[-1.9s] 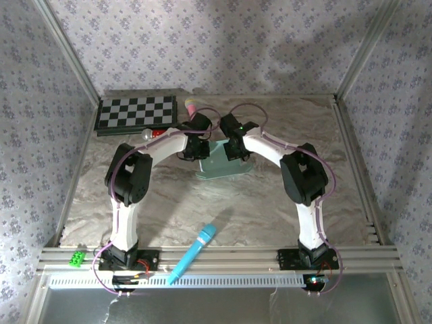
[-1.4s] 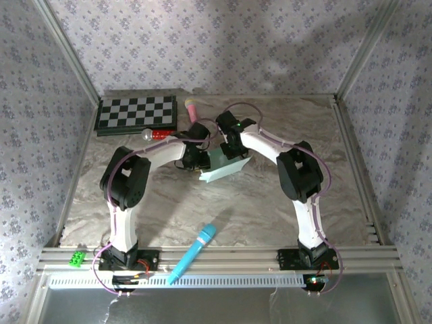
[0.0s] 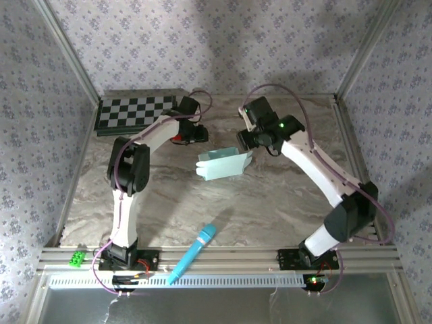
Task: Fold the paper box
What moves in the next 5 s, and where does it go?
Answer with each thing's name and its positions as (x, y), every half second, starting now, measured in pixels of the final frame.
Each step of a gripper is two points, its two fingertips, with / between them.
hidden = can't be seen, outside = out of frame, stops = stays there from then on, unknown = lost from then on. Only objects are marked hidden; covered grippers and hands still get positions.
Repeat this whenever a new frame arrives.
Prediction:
mint green paper box: (223, 164) (223, 165) (222, 169) (226, 169) (231, 163) (232, 163) (233, 163) (236, 162) stops
robot's left gripper: (198, 140)/(204, 140) (204, 145)/(207, 145) (201, 164)/(203, 164) (202, 178)/(205, 178) (202, 177)/(207, 176) (185, 150)/(191, 148) (198, 153)/(202, 152) (203, 175)/(207, 174) (205, 178)/(209, 176) (200, 171)/(205, 169) (204, 173)/(208, 172)
robot's right gripper: (244, 140)/(258, 134) (247, 175)/(257, 171) (244, 169)/(252, 168) (240, 153)/(248, 152) (242, 137)/(252, 136) (266, 148)/(278, 148) (255, 177)/(263, 176) (257, 158)/(265, 157) (259, 151)/(270, 150) (268, 172)/(277, 176) (261, 167)/(268, 172)

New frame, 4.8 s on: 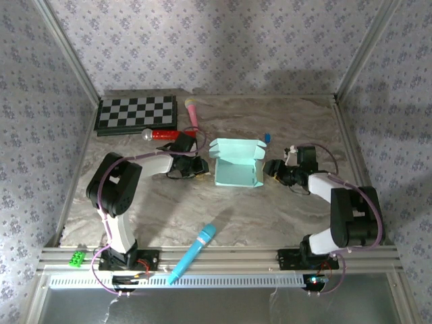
mint green paper box: (238, 162) (237, 162) (236, 162) (235, 161) (235, 159) (233, 158) stops
robot's left gripper: (203, 173)/(207, 171) (206, 174)/(209, 172) (209, 173)/(212, 172) (211, 174)/(214, 173) (213, 176)/(216, 175) (203, 171)/(211, 169) (191, 145)/(207, 146) (208, 138)/(215, 138) (208, 136)/(209, 136) (210, 139)/(210, 139) (211, 140)/(211, 140)
robot's right gripper: (263, 169)/(270, 174) (257, 168)/(263, 173) (252, 168)/(257, 172) (250, 166)/(255, 168) (252, 168)/(257, 169) (253, 168)/(256, 168) (252, 168)/(256, 168) (252, 169)/(256, 169) (252, 170)/(255, 170) (253, 173)/(257, 172) (252, 174)/(259, 173)

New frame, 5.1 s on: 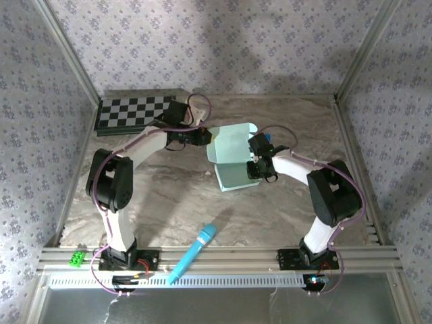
robot's left gripper: (211, 139)/(211, 139) (212, 138)/(212, 138) (212, 139)/(212, 139) (213, 138)/(213, 138) (213, 138)/(213, 138) (212, 138)/(212, 138) (212, 139)/(212, 139) (212, 139)/(212, 139) (214, 138)/(214, 138) (211, 129)/(218, 136) (187, 127)/(199, 134)
robot's right gripper: (252, 174)/(260, 173) (250, 172)/(260, 171) (250, 168)/(259, 168) (252, 166)/(257, 166) (253, 164)/(255, 164) (254, 164)/(256, 163) (253, 165)/(256, 164) (250, 168)/(259, 167) (249, 163)/(262, 163) (263, 153)/(277, 155) (274, 135)/(282, 137)

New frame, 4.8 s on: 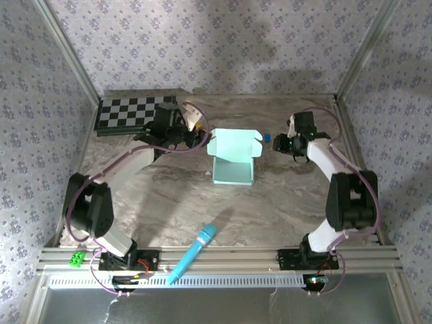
small blue cylinder: (267, 138) (267, 138) (267, 138) (268, 142) (266, 143) (265, 144) (265, 144) (265, 144) (265, 145) (271, 144) (273, 148)
robot's left gripper: (200, 125)/(210, 134) (167, 142)/(181, 145) (159, 156)/(173, 158) (159, 159)/(173, 160) (159, 161)/(173, 162) stops
robot's right gripper: (276, 146)/(285, 148) (270, 125)/(276, 125) (261, 130)/(269, 130) (265, 134)/(270, 133) (267, 140)/(270, 139) (267, 136)/(273, 136) (260, 137)/(266, 138) (261, 140)/(266, 141) (264, 140)/(265, 140) (275, 139)/(276, 139) (280, 136)/(280, 136)

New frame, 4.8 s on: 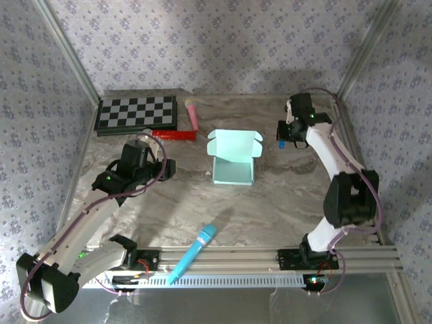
small blue cylinder: (281, 143) (260, 156) (239, 169) (234, 177) (232, 174) (232, 174) (232, 174) (232, 174) (232, 174) (232, 174) (233, 171)
robot's left gripper: (158, 162)/(172, 164) (159, 162)/(173, 163) (162, 164)/(176, 164) (165, 166)/(178, 166) (183, 147)/(199, 150) (197, 139)/(211, 146) (203, 140)/(213, 146) (207, 141)/(215, 145) (209, 145)/(216, 149) stops
robot's right gripper: (283, 135)/(283, 135) (264, 144)/(265, 144) (240, 164)/(241, 164) (231, 167)/(239, 165) (247, 151)/(258, 149) (264, 151)/(276, 147) (259, 152)/(268, 147) (254, 150)/(261, 145) (255, 147)/(259, 144) stops

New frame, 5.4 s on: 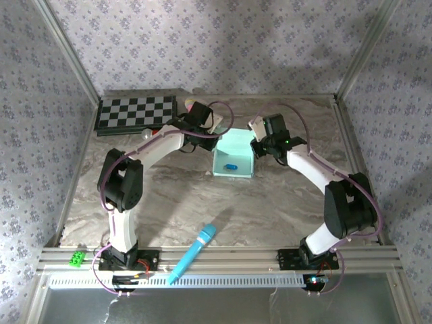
mint green paper box: (234, 153) (235, 151) (234, 151) (235, 151) (232, 151) (232, 151) (231, 152) (230, 154) (229, 156) stops
robot's right gripper: (255, 143)/(256, 143) (255, 142)/(256, 141) (254, 143)/(257, 142) (254, 142)/(255, 142) (251, 142)/(252, 142) (250, 142)/(252, 142) (250, 145)/(251, 145) (249, 147)/(250, 147) (249, 150)/(250, 150) stops

